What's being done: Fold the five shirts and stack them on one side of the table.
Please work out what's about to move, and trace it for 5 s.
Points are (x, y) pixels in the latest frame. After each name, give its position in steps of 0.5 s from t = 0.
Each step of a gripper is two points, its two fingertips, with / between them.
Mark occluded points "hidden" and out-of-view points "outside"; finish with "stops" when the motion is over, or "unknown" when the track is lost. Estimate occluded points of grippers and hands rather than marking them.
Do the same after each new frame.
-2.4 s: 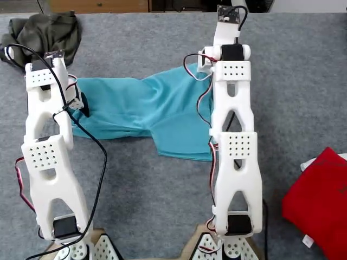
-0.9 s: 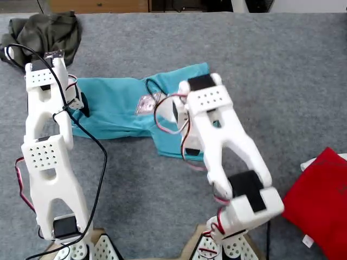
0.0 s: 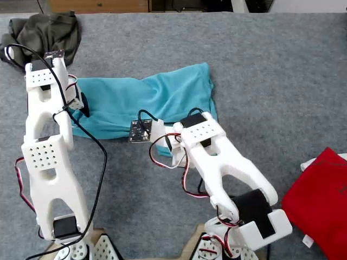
teal shirt: (147, 109) (147, 109) (147, 109) (146, 107) (143, 103) (141, 100) stops
left gripper: (88, 116)/(85, 117) (88, 116)/(85, 117) (88, 116)/(85, 117) (88, 116)/(85, 117) (88, 116)/(85, 117) (88, 116)/(85, 117) (88, 116)/(85, 117) (85, 116)/(81, 116) (81, 115)/(77, 116) (78, 114)/(73, 115) (78, 112)/(73, 113)
right gripper: (182, 153)/(188, 167) (185, 160)/(188, 165) (188, 158)/(190, 161) (190, 139)/(192, 142) (191, 117)/(194, 120) (188, 95)/(190, 97) (178, 85)/(180, 88) (177, 88)/(182, 88) (175, 90)/(183, 89) (174, 93)/(185, 90) (174, 96)/(186, 92)

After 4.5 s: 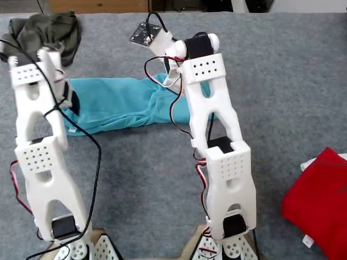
teal shirt: (139, 101) (139, 101) (139, 101) (138, 101) (137, 102) (137, 102) (137, 102) (135, 102) (117, 106) (81, 109) (91, 108)
left gripper: (78, 114)/(73, 115) (78, 112)/(73, 113) (78, 109)/(73, 111) (70, 116)/(65, 117) (62, 122)/(57, 122) (69, 117)/(57, 119) (75, 118)/(59, 119) (69, 120)/(66, 121) (46, 122)/(43, 123) (6, 112)/(4, 115) (37, 97)/(34, 99)
right gripper: (174, 93)/(185, 90) (174, 96)/(186, 92) (175, 99)/(188, 94) (175, 99)/(188, 94) (175, 99)/(188, 94) (178, 98)/(191, 93) (178, 98)/(191, 93) (179, 98)/(192, 93) (183, 97)/(196, 93) (189, 95)/(202, 92) (206, 93)/(218, 91)

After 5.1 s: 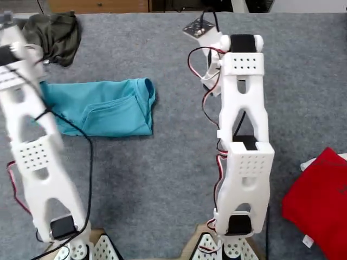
teal shirt: (94, 108) (102, 108) (111, 108) (117, 108) stops
left gripper: (46, 94)/(43, 96) (84, 96)/(81, 97) (121, 98)/(118, 98) (147, 101)/(143, 101) (122, 112)/(113, 113) (96, 122)/(83, 125) (73, 141)/(58, 147) (63, 166)/(52, 174) (61, 171)/(53, 181) stops
right gripper: (209, 93)/(221, 91) (211, 93)/(224, 91) (214, 92)/(226, 90) (210, 93)/(223, 91) (182, 99)/(194, 96) (154, 105)/(166, 101) (131, 109)/(143, 104) (114, 114)/(127, 108) (112, 113)/(124, 108) (117, 115)/(123, 113) (127, 107)/(131, 106)

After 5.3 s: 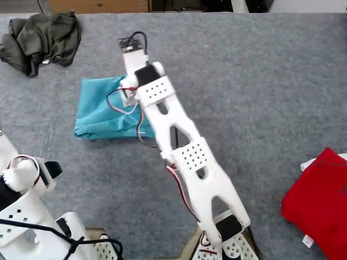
right gripper: (133, 100)/(137, 99) (145, 81)/(150, 80) (145, 74)/(152, 72) (141, 92)/(153, 89) (135, 96)/(147, 94) (137, 94)/(146, 93) (139, 93)/(147, 93) (139, 95)/(150, 94) (144, 101)/(156, 101) (146, 111)/(159, 111) (136, 115)/(150, 117)

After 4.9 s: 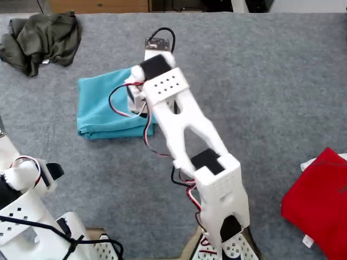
teal shirt: (120, 103) (120, 103) (120, 103) (120, 103) (120, 103) (120, 103) (120, 103) (120, 103) (123, 99) (194, 77) (266, 83)
left gripper: (63, 173)/(55, 184) (45, 177)/(38, 188) (32, 175)/(28, 188) (17, 182)/(15, 196) stops
right gripper: (140, 115)/(154, 116) (120, 112)/(134, 120) (119, 118)/(134, 128) (119, 117)/(134, 129) (117, 118)/(133, 130) (120, 122)/(137, 135) (124, 126)/(137, 137) (133, 133)/(138, 138) (144, 123)/(147, 126) (221, 82)/(223, 85) (289, 75)/(291, 79)

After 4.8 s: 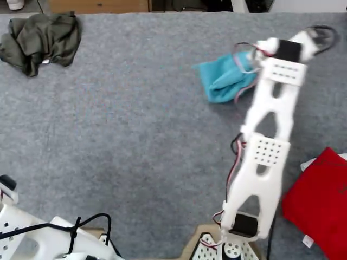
teal shirt: (240, 77) (305, 91) (324, 129) (330, 155) (327, 174) (329, 188) (332, 206) (331, 213) stops
left gripper: (16, 183)/(14, 196) (13, 182)/(11, 196) (12, 182)/(10, 195) (10, 182)/(9, 195) (8, 182)/(7, 195) (8, 182)/(7, 196) (8, 182)/(7, 196) (8, 182)/(7, 196) (8, 182)/(7, 196) (8, 182)/(7, 196) (5, 180)/(5, 194)
right gripper: (260, 74)/(262, 77) (332, 76)/(333, 80) outside outside outside outside outside outside outside outside (216, 125)/(231, 122)

